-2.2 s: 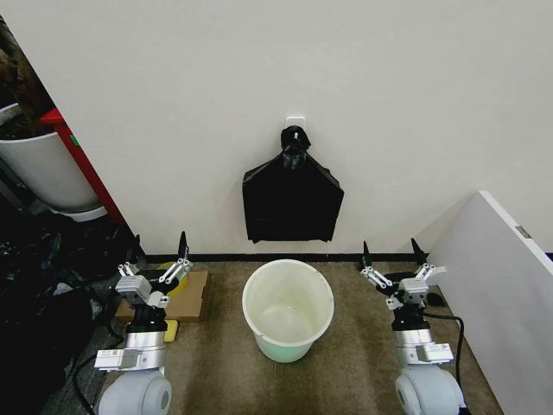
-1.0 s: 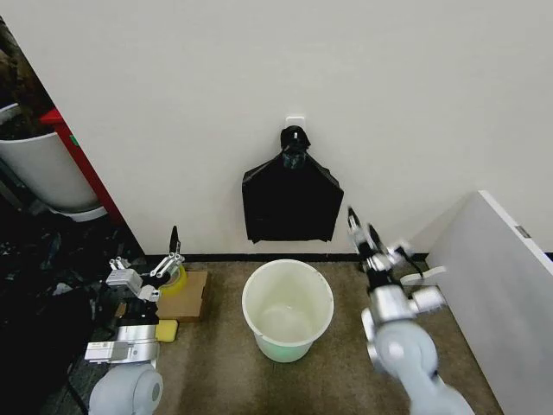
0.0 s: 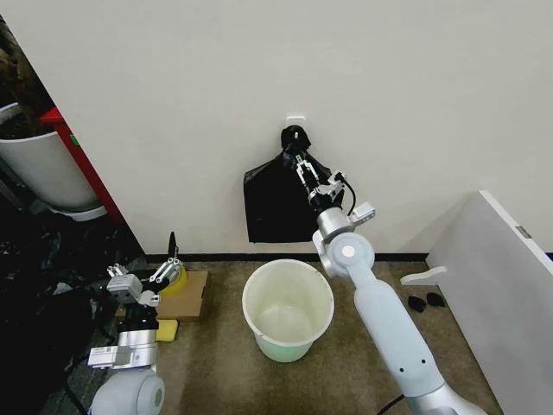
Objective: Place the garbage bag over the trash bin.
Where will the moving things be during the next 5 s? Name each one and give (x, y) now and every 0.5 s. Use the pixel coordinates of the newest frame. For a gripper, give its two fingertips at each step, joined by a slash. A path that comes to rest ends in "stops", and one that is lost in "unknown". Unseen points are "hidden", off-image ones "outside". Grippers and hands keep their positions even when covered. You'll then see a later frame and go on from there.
black garbage bag: (292, 197) (293, 197) (294, 198) (296, 204) (298, 220) (296, 213) (295, 212) (295, 211) (295, 210) (290, 208) (289, 209)
robot's left gripper: (128, 240)/(171, 235) (131, 241)/(173, 237) (129, 240)/(171, 236) (129, 237)/(172, 233) (126, 237)/(170, 233) (129, 238)/(173, 234) (132, 239)/(175, 236) (133, 244)/(174, 240) (135, 245)/(176, 241) (171, 217)/(208, 224) (233, 206)/(259, 226)
robot's right gripper: (302, 165)/(296, 151) (298, 155)/(297, 151) (294, 196)/(293, 196) (300, 265)/(300, 265) (309, 302)/(309, 302) (316, 294)/(313, 306) (318, 245)/(294, 269) (296, 231)/(279, 250) (305, 233)/(300, 238) (298, 226)/(298, 226) (282, 227)/(282, 227)

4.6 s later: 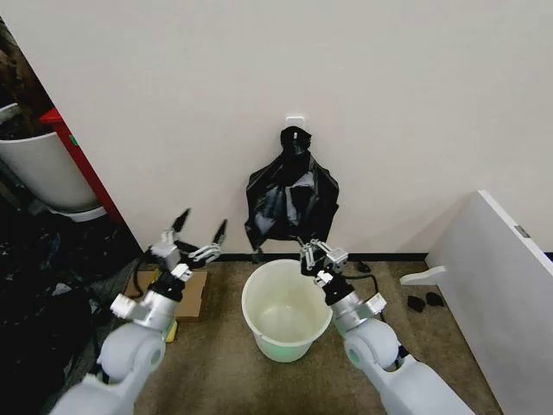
black garbage bag: (289, 207) (289, 209) (289, 210) (282, 211) (275, 218) (280, 230) (284, 243) (291, 262) (290, 283) (290, 295) (290, 305)
robot's left gripper: (189, 212)/(223, 222) (238, 208)/(263, 230) (249, 207)/(264, 225) (245, 208)/(250, 212) (230, 212)/(230, 212) (234, 220)/(234, 220) (249, 229)/(249, 229) (261, 262)/(261, 262) (266, 277)/(267, 277) (248, 280)/(248, 280) (234, 298)/(234, 298)
robot's right gripper: (294, 225)/(294, 225) (282, 227)/(282, 227) (281, 228)/(281, 228) (283, 230)/(282, 230) (291, 246)/(291, 246) (309, 276)/(309, 276) (321, 248)/(321, 248) (316, 256)/(316, 256) (314, 277)/(314, 277) (336, 310)/(336, 310) (339, 336)/(339, 336)

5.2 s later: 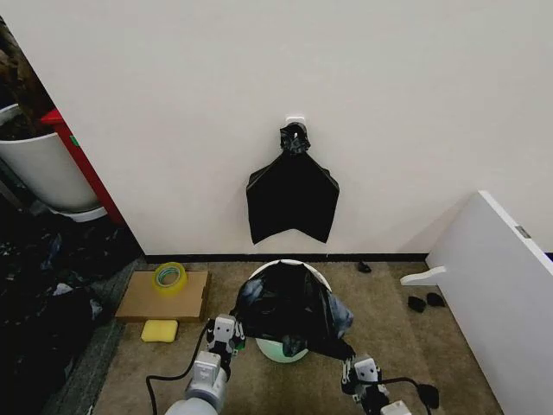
black garbage bag: (290, 309) (291, 317) (290, 318) (289, 319) (289, 319) (289, 320) (290, 321) (290, 320) (291, 319) (289, 318) (282, 320)
robot's left gripper: (235, 308)/(235, 308) (227, 314)/(227, 314) (226, 325)/(226, 325) (224, 321)/(224, 321) (225, 321)/(225, 321) (220, 317)/(233, 318) (194, 327)/(230, 330) (232, 311)/(262, 322) (235, 296)/(256, 320) (225, 283)/(240, 313) (224, 290)/(233, 325)
robot's right gripper: (341, 342)/(341, 342) (343, 341)/(343, 341) (344, 350)/(344, 350) (344, 337)/(344, 337) (344, 333)/(344, 333) (342, 332)/(333, 337) (357, 341)/(325, 351) (355, 328)/(318, 337) (353, 324)/(317, 334) stops

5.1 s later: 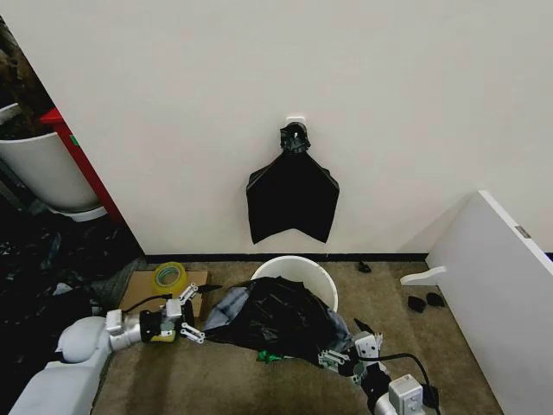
black garbage bag: (280, 321) (282, 320) (289, 317) (289, 317) (289, 317) (289, 318) (289, 318) (291, 317) (290, 317) (291, 317) (290, 310)
robot's left gripper: (219, 290)/(226, 326) (229, 297)/(238, 332) (249, 289)/(259, 324) (254, 289)/(264, 324) (251, 286)/(261, 322) (248, 286)/(258, 322) (235, 288)/(240, 326) (232, 290)/(239, 326) (188, 248)/(210, 274) (192, 251)/(216, 276) (198, 253)/(221, 278)
robot's right gripper: (351, 321)/(316, 333) (325, 313)/(292, 329) (279, 313)/(252, 317) (269, 312)/(250, 316) (261, 312)/(257, 314) (263, 309)/(263, 309) (264, 307)/(264, 307) (278, 311)/(267, 318) (340, 254)/(312, 257) (329, 259)/(306, 269) (326, 270)/(311, 276)

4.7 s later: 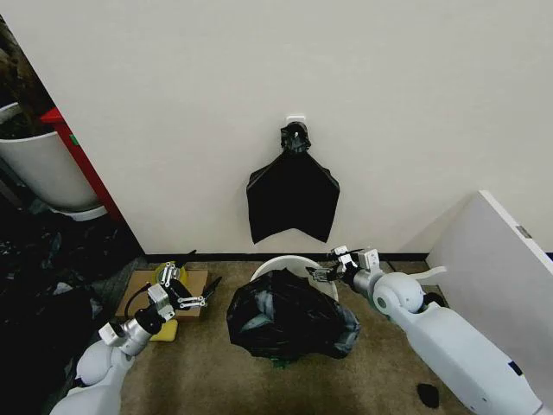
black garbage bag: (291, 317) (289, 304) (280, 300) (279, 310) (277, 319) stops
robot's left gripper: (195, 254)/(218, 279) (204, 256)/(226, 281) (205, 257)/(227, 283) (199, 258)/(223, 285) (202, 262)/(225, 291) (216, 267)/(240, 295) (197, 258)/(228, 265) (209, 292)/(239, 304) (237, 298)/(267, 306) (238, 304)/(269, 310) (247, 304)/(274, 308)
robot's right gripper: (329, 259)/(308, 267) (330, 270)/(319, 272) (339, 283)/(338, 283) (342, 311)/(338, 308) (328, 285)/(307, 289) (313, 290)/(290, 298) (297, 295)/(290, 298) (308, 289)/(308, 289) (315, 287)/(315, 287) (311, 290)/(311, 290) (309, 292)/(308, 292)

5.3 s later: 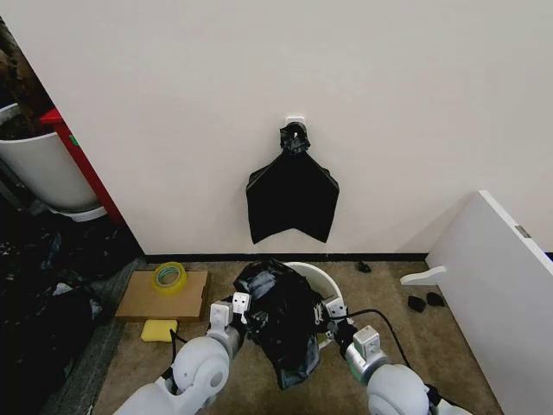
black garbage bag: (280, 320) (271, 315) (283, 300) (283, 265) (267, 267) (261, 255) (264, 258) (263, 259) (262, 265) (272, 260) (281, 256)
pale green plastic trash bin: (296, 310) (283, 324) (295, 344) (278, 288) (262, 275) (257, 260) (260, 263) (261, 262) (261, 262) (272, 260) (280, 259)
robot's left gripper: (250, 306)/(266, 309) (244, 303)/(246, 303) (258, 301)/(260, 302) (238, 249)/(239, 249) (225, 232)/(226, 232) (215, 231)/(217, 231) (217, 233)/(219, 233) (220, 233)/(221, 233) (219, 233)/(221, 233) (234, 239)/(236, 239) (229, 237)/(230, 237)
robot's right gripper: (308, 291)/(308, 291) (309, 282)/(309, 282) (330, 256)/(330, 256) (343, 277)/(343, 277) (303, 308)/(303, 308) (322, 297)/(315, 313) (314, 281)/(295, 306) (300, 294)/(295, 300) (283, 323)/(283, 323) (282, 337)/(282, 338) (309, 313)/(308, 314)

